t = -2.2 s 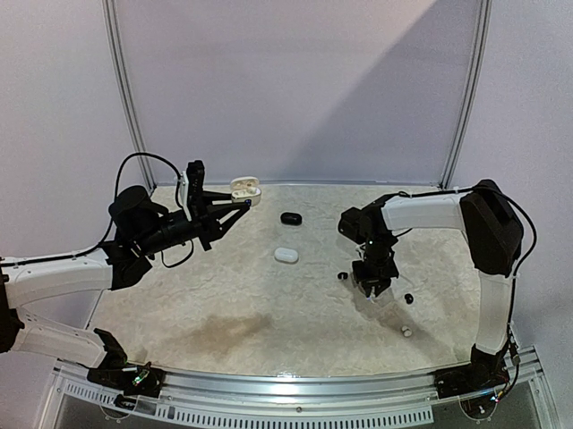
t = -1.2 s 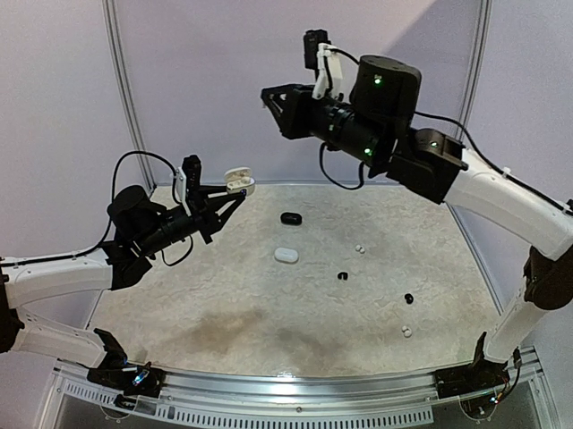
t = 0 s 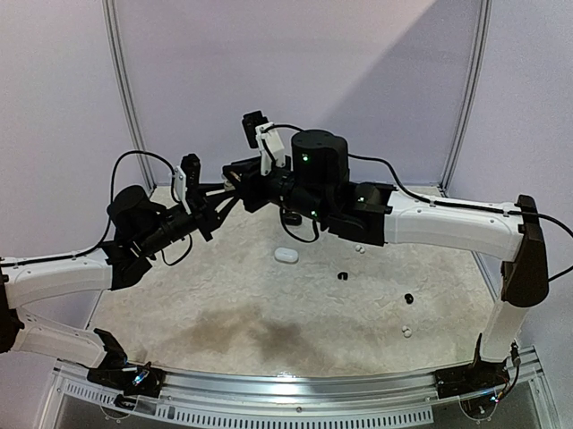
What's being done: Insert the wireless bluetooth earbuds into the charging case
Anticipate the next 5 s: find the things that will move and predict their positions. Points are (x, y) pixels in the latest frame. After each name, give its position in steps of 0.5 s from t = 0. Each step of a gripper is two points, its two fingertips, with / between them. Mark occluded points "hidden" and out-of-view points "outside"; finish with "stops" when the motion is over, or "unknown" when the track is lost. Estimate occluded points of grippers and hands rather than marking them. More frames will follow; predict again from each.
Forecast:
cream charging case: (237, 181) (237, 181) (236, 181) (234, 178) (235, 177) (243, 193) (248, 208) (246, 213) (244, 218) (245, 229) (241, 236)
cream earbud: (234, 177) (234, 179) (235, 181) (235, 183) (233, 184) (246, 197) hidden hidden hidden hidden hidden
robot's left gripper: (234, 185)/(239, 190) (233, 185)/(239, 190) (233, 185)/(238, 190) (231, 182)/(237, 187) (233, 185)/(238, 190) (235, 186)/(240, 192) (242, 214)/(243, 223) (241, 227)/(240, 233) (237, 213)/(236, 220) (238, 214)/(239, 223) (239, 237)/(242, 240)
robot's right gripper: (225, 171)/(231, 169) (225, 174)/(231, 172) (225, 175)/(232, 173) (225, 178)/(234, 175) (224, 180)/(238, 175) (228, 167)/(249, 158) (266, 122)/(291, 116) (253, 157)/(276, 149) (262, 255)/(281, 247) (325, 271)/(347, 268) (358, 255)/(382, 253)

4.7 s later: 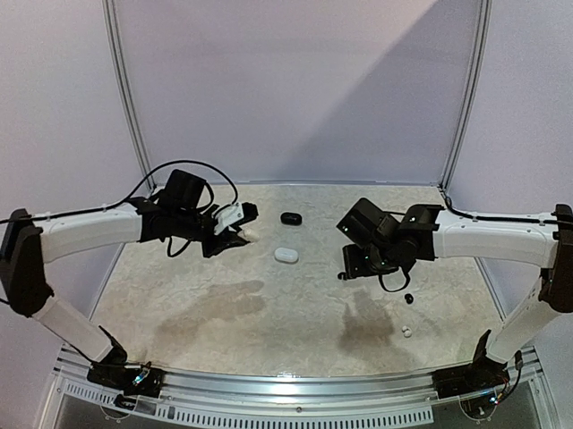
cream charging case: (248, 236) (234, 236) (228, 242) stops
white oval charging case: (286, 256) (286, 256) (286, 256) (286, 256) (286, 256) (287, 253) (285, 225) hidden hidden hidden (243, 172)
robot's left gripper: (242, 235)/(244, 242) (234, 235)/(238, 233) (216, 246)/(236, 228) (193, 201)/(218, 187) (181, 235)/(198, 242) (182, 259)/(199, 265) (184, 211)/(198, 223) (218, 164)/(223, 179) (230, 157)/(232, 157) (234, 157)/(235, 158) (233, 162)/(233, 166)
robot's right gripper: (347, 265)/(370, 262) (359, 252)/(383, 250) (349, 244)/(385, 240) (290, 221)/(321, 205) (283, 246)/(299, 223) (284, 260)/(294, 245) (284, 245)/(290, 235) (240, 161)/(250, 143) (236, 172)/(244, 153) (236, 173)/(244, 154) (237, 203)/(254, 162)

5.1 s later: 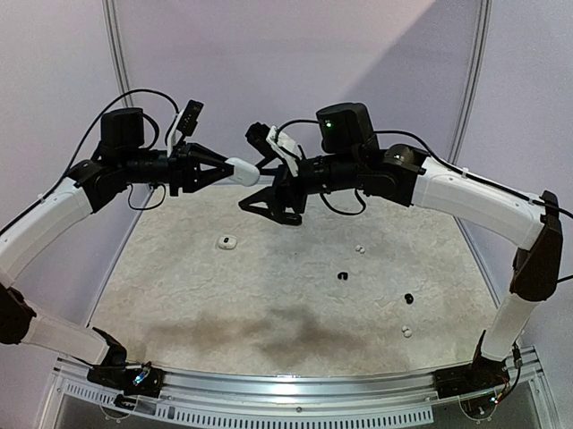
white oval charging case: (243, 172) (238, 182) (238, 186) (245, 180) (248, 195) (248, 196) (245, 197) (244, 195) (243, 192) stops
robot's left gripper: (232, 165)/(232, 170) (228, 173)/(228, 180) (229, 178)/(227, 193) (232, 192)/(230, 211) (239, 195)/(238, 205) (242, 196)/(241, 206) (244, 198)/(242, 209) (245, 196)/(243, 209) (243, 194)/(241, 205) stops
robot's right gripper: (240, 207)/(253, 173) (242, 197)/(247, 186) (245, 198)/(248, 191) (253, 191)/(255, 182) (258, 205)/(260, 195) (258, 206)/(260, 196) (255, 208)/(257, 198) (254, 205)/(257, 196) (254, 202)/(257, 192) (252, 200)/(255, 190) (251, 204)/(256, 184)

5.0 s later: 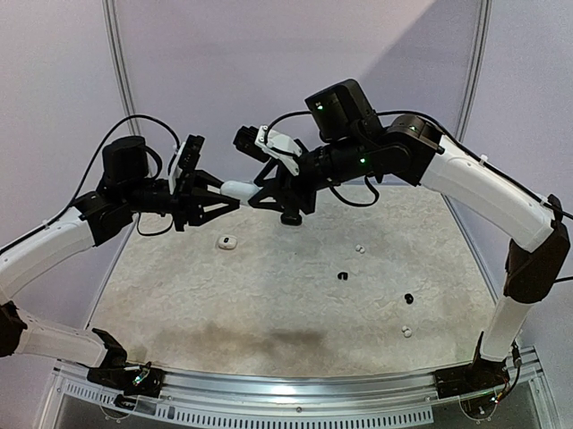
white oval charging case: (240, 193) (240, 199) (241, 204) (244, 207) (246, 204) (246, 203) (246, 203) (246, 204) stops
white earbud: (406, 332) (406, 332) (406, 332) (406, 332) (406, 332) (406, 332) (406, 332) (406, 332) (402, 334) (394, 337) (384, 317)
robot's left gripper: (239, 194)/(238, 203) (239, 202)/(238, 212) (238, 208)/(237, 219) (242, 211)/(242, 220) stops
robot's right gripper: (251, 204)/(256, 184) (248, 199)/(255, 178) (249, 194)/(256, 177) (251, 197)/(258, 181) (252, 185)/(263, 169) (349, 231)/(365, 227) (407, 312)/(419, 311) (408, 325)/(417, 324) (401, 331)/(410, 331) (393, 333)/(398, 334) (394, 332)/(395, 332)

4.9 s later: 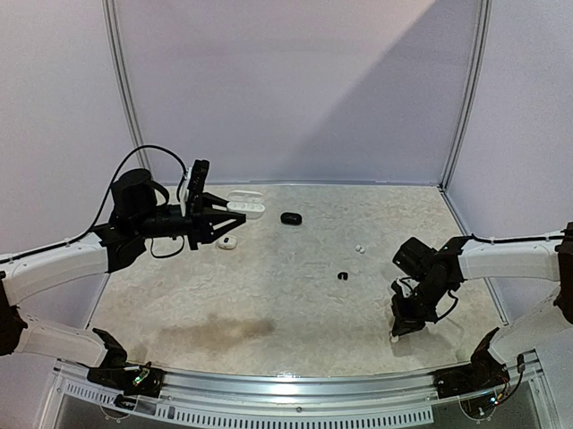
white oval charging case: (246, 205) (247, 218) (249, 234) (251, 248) (253, 256) (254, 258) (255, 258) (255, 253) (256, 244) (253, 239) (252, 244)
white earbud: (394, 337) (353, 257) (311, 215) (265, 233) (240, 251) (242, 256) (244, 257) (244, 255) (247, 245) (244, 240) (242, 244)
robot's left gripper: (244, 210)/(245, 218) (245, 218)/(245, 227) (249, 242)/(247, 253) (249, 251)/(247, 261) (251, 259)/(248, 270) (252, 260)/(250, 270) (253, 258)/(251, 269) (253, 256)/(251, 267) (253, 249)/(253, 258) (251, 243)/(251, 251) (247, 246)/(246, 255)
robot's right gripper: (394, 334)/(395, 334) (358, 248)/(358, 248) (307, 218)/(307, 217) (252, 209)/(253, 208) (243, 249)/(243, 248) (242, 255)/(242, 254) (243, 255)/(243, 253) (243, 256)/(244, 246) (238, 204)/(243, 187) (341, 179)/(352, 177) (359, 227)/(367, 225)

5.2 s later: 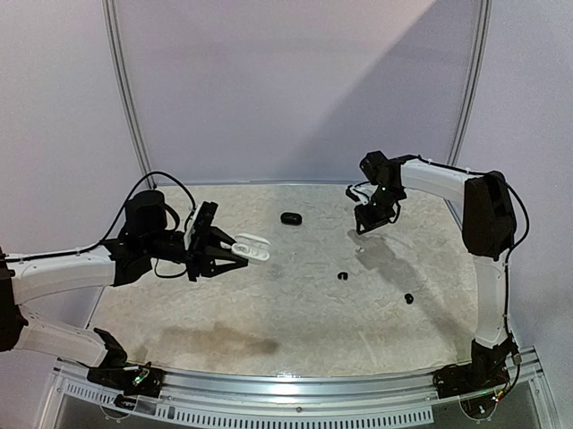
white oval charging case: (252, 248) (253, 257) (253, 261) (253, 262) (254, 261) (255, 259) (257, 252) (257, 246) (256, 248) (255, 257) (254, 262)
white earbud: (242, 248) (244, 257) (244, 260) (244, 262) (245, 261) (245, 259) (247, 252) (248, 247) (248, 249) (246, 257) (245, 262)
white earbud: (360, 249) (360, 249) (360, 249) (360, 249) (359, 250) (354, 247) (320, 205) (274, 204) (266, 225) (275, 213) (277, 212)
robot's left gripper: (249, 252)/(247, 261) (251, 259)/(248, 270) (251, 263)/(247, 274) (252, 264)/(247, 274) (252, 263)/(248, 273) (252, 262)/(248, 273) (254, 255)/(251, 265) (255, 249)/(252, 259) (254, 249)/(252, 259) (253, 259)/(250, 271) (254, 262)/(251, 274)
robot's right gripper: (359, 232)/(366, 229) (361, 236)/(367, 233) (362, 238)/(368, 234) (362, 244)/(367, 241) (359, 248)/(364, 245) (360, 248)/(361, 247) (340, 209)/(340, 208) (274, 211)/(274, 210) (269, 229)/(269, 228) (281, 212)/(281, 211) (284, 210)/(284, 209)

